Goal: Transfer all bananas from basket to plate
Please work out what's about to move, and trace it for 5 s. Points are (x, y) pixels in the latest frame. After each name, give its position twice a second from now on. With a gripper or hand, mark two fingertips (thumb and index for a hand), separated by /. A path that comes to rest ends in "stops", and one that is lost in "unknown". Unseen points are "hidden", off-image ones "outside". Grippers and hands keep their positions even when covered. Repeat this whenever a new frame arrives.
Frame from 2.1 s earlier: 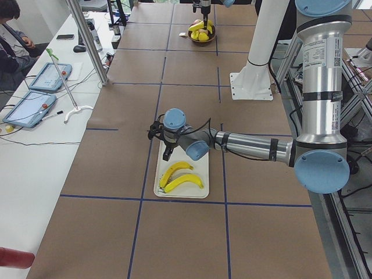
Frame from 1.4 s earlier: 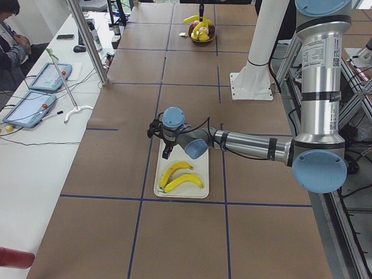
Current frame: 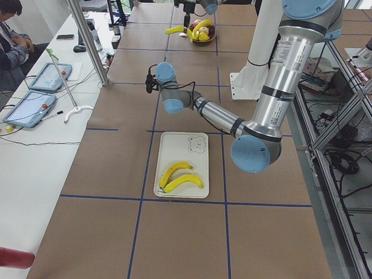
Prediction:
yellow banana: (180, 31) (186, 45) (189, 53) (190, 56) (191, 58) (192, 60) (192, 60) (191, 61) (191, 61) (184, 71) (176, 82)
hand on the left: (20, 40)/(16, 37) outside outside outside outside outside outside outside (31, 50)/(35, 53) (29, 48)/(32, 49) (26, 45)/(29, 45)
hand on the right: (26, 42)/(30, 48) (33, 50)/(37, 54) (36, 53)/(40, 56) (36, 53)/(40, 56) (36, 53)/(40, 56) (36, 53)/(40, 56) (36, 53)/(40, 56) (35, 51)/(38, 55) (33, 48)/(36, 53) (29, 44)/(32, 49) (25, 40)/(27, 45)
robot's left gripper: (170, 101)/(170, 86) (177, 79)/(175, 64) (182, 70)/(180, 56) (186, 66)/(183, 52) (189, 66)/(186, 53) (189, 64)/(187, 55) (189, 64)/(187, 56) (189, 63)/(187, 58) (187, 64)/(186, 59) (183, 67)/(182, 62) (171, 79)/(169, 74)
robot's right gripper: (186, 35)/(187, 35) (190, 50)/(191, 51) (197, 62)/(197, 63) (199, 64)/(199, 65) (200, 64)/(200, 65) (200, 65)/(200, 66) (201, 65)/(201, 66) (201, 64)/(201, 66) (201, 62)/(200, 65) (199, 59)/(199, 62) (194, 52)/(196, 53)

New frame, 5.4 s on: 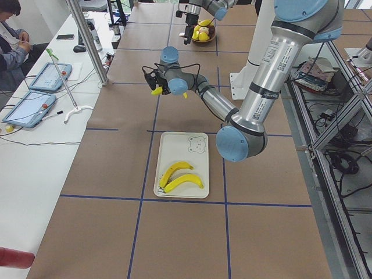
yellow banana: (170, 90) (171, 117) (171, 139) (170, 149) (170, 159) (171, 162) stops
robot's left gripper: (163, 95)/(160, 90) (162, 125)/(158, 121) (165, 150)/(160, 146) (164, 163)/(159, 160) (163, 167)/(158, 164) (166, 170)/(157, 164) (168, 159)/(155, 149) (171, 131)/(162, 118) (186, 109)/(183, 95) (193, 101)/(191, 87) (193, 99)/(192, 85)
robot's right gripper: (187, 46)/(190, 45) (183, 37)/(185, 34) (183, 34)/(185, 31) (184, 33)/(185, 30) (184, 32)/(186, 30) (184, 33)/(186, 30) (183, 32)/(185, 29) (186, 27)/(187, 24) (193, 24)/(192, 19) (201, 21)/(199, 15) (206, 24)/(202, 18)

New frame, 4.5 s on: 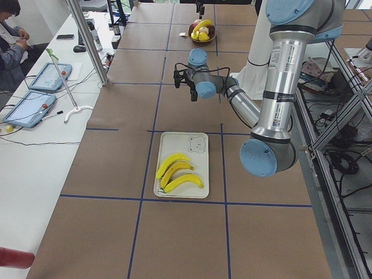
yellow banana: (202, 25) (202, 25) (202, 25) (202, 25) (202, 25) (198, 24) (193, 22) (189, 20) (181, 25) (185, 36) (190, 48)
hand on the left: (22, 40)/(26, 40) (22, 39)/(25, 39) (21, 39)/(25, 37) (21, 38)/(24, 36) (20, 37)/(23, 35) (20, 37)/(24, 36) (20, 38)/(25, 38) (20, 39)/(26, 39) (20, 39)/(25, 38) (19, 37)/(23, 36) (17, 36)/(21, 34)
robot's left gripper: (193, 100)/(191, 87) (193, 99)/(192, 85) (193, 99)/(192, 85) (193, 100)/(192, 86) (193, 100)/(192, 86) (193, 100)/(192, 86) (193, 98)/(192, 84) (190, 92)/(190, 77) (189, 85)/(189, 71) (188, 80)/(188, 66) (187, 75)/(187, 61)
robot's right gripper: (201, 21)/(199, 15) (206, 24)/(202, 18) (210, 28)/(205, 22) (211, 29)/(206, 24) (210, 28)/(207, 25) (208, 27)/(205, 24) (204, 22)/(202, 20) (197, 24)/(195, 22) (188, 29)/(188, 27) (191, 43)/(191, 42) (199, 55)/(199, 56)

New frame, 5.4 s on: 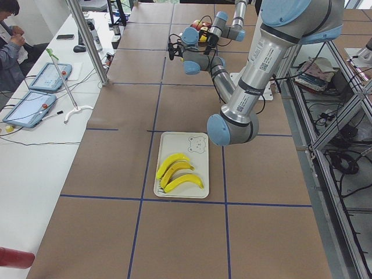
yellow banana: (194, 56) (195, 58) (196, 60) (196, 60) (196, 60) (196, 60) (195, 62) (192, 63) (184, 71) (176, 80) (177, 98)
hand on the left: (16, 35)/(19, 33) (15, 35)/(18, 32) (15, 35)/(17, 32) (17, 37)/(20, 34) (20, 39)/(24, 38) (23, 41)/(29, 41) (24, 42)/(30, 42) (24, 42)/(30, 42) (27, 46)/(33, 46) (31, 49)/(36, 49) outside
hand on the right: (16, 31)/(19, 34) (14, 30)/(17, 34) (12, 29)/(15, 33) (15, 31)/(18, 35) (18, 33)/(22, 37) (22, 36)/(26, 39) (23, 36)/(27, 40) (24, 37)/(27, 40) (26, 40)/(30, 43) (29, 43)/(33, 47) (32, 46)/(35, 50)
robot's left gripper: (186, 69)/(184, 55) (186, 68)/(185, 54) (188, 69)/(187, 56) (189, 67)/(187, 56) (189, 65)/(188, 58) (190, 65)/(189, 59) (190, 65)/(189, 59) (186, 67)/(185, 61) (180, 70)/(178, 65) (169, 82)/(166, 77) (167, 100)/(164, 95)
robot's right gripper: (203, 64)/(202, 65) (204, 67)/(204, 69) (204, 67)/(204, 69) (205, 67)/(204, 69) (204, 67)/(203, 69) (204, 67)/(203, 68) (204, 65)/(203, 67) (204, 62)/(202, 66) (202, 62)/(200, 65) (198, 58)/(197, 59) (187, 45)/(188, 43)

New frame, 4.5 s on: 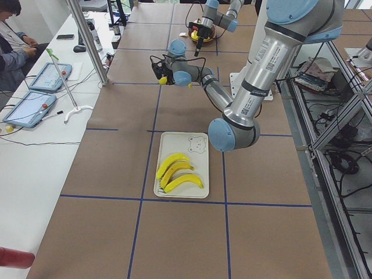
yellow banana: (176, 80) (177, 99) (178, 117) (179, 136) (178, 142) (175, 146) (172, 149) (169, 152) (169, 153) (170, 153) hidden
hand on the right: (29, 43)/(33, 47) (32, 46)/(35, 50) (34, 49)/(38, 52) (37, 51)/(40, 55) stops
robot's left gripper: (168, 83)/(166, 77) (168, 100)/(164, 96) (169, 125)/(165, 121) (172, 145)/(167, 141) (171, 151)/(166, 147) (167, 156)/(162, 152) (161, 158)/(156, 154) (162, 160)/(153, 151) (163, 159)/(155, 148) (160, 167)/(158, 152) (154, 188)/(161, 171)
robot's right gripper: (198, 58)/(197, 59) (186, 45)/(188, 43) (183, 37)/(184, 32) (184, 29)/(183, 23) (184, 28)/(183, 22) (184, 28)/(183, 22) (184, 28)/(182, 22) (184, 27)/(183, 22) (183, 26)/(182, 20) (184, 17)/(182, 11) (192, 7)/(189, 2)

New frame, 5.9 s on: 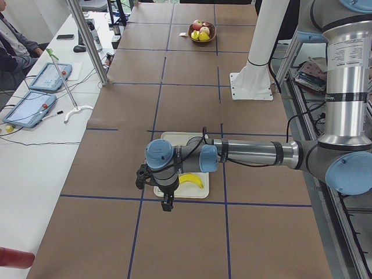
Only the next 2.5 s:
hand on the right: (38, 52)/(41, 56) (50, 38)/(55, 40) (63, 24)/(68, 25) (58, 19)/(63, 19) (33, 25)/(38, 25) (23, 27)/(28, 28)

